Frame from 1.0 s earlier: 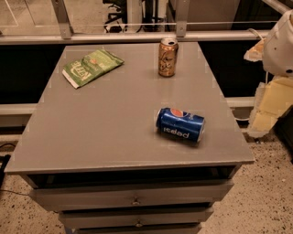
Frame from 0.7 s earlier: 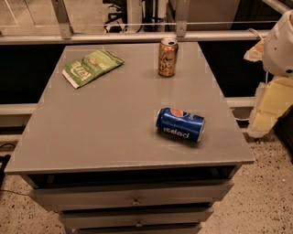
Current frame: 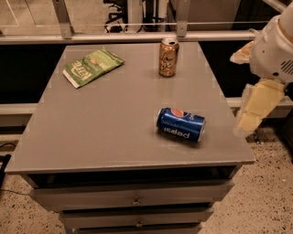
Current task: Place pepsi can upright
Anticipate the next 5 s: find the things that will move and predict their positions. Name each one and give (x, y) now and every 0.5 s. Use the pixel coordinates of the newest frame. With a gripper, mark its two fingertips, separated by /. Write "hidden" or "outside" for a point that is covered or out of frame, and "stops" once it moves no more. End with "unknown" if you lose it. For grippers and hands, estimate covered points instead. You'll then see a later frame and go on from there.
blue Pepsi can: (180, 125) (180, 125) (180, 125) (180, 125) (180, 125) (180, 125) (181, 124) (180, 117) (175, 107) (172, 95) (171, 90)
robot gripper: (240, 133)/(232, 59) (209, 136)/(205, 67) (189, 141)/(193, 78) (177, 144)/(187, 88) (170, 145)/(181, 93) (165, 143)/(175, 98) (166, 136)/(174, 107) (165, 126)/(172, 106) (158, 114)/(168, 95) (158, 100)/(166, 79) (159, 95)/(167, 69)

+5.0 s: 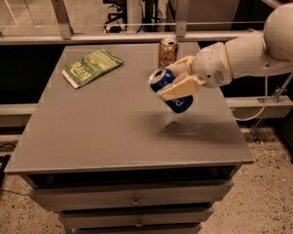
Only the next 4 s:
blue Pepsi can: (171, 90) (174, 91) (179, 94) (183, 97) (185, 100) (187, 103) stops
robot gripper: (159, 95)/(167, 69) (165, 95)/(174, 71) (172, 96)/(180, 74) (178, 99)/(185, 78) (180, 103)/(187, 81) (182, 107)/(188, 85) (183, 108)/(189, 85) (190, 116)/(191, 79) (207, 124)/(203, 71)

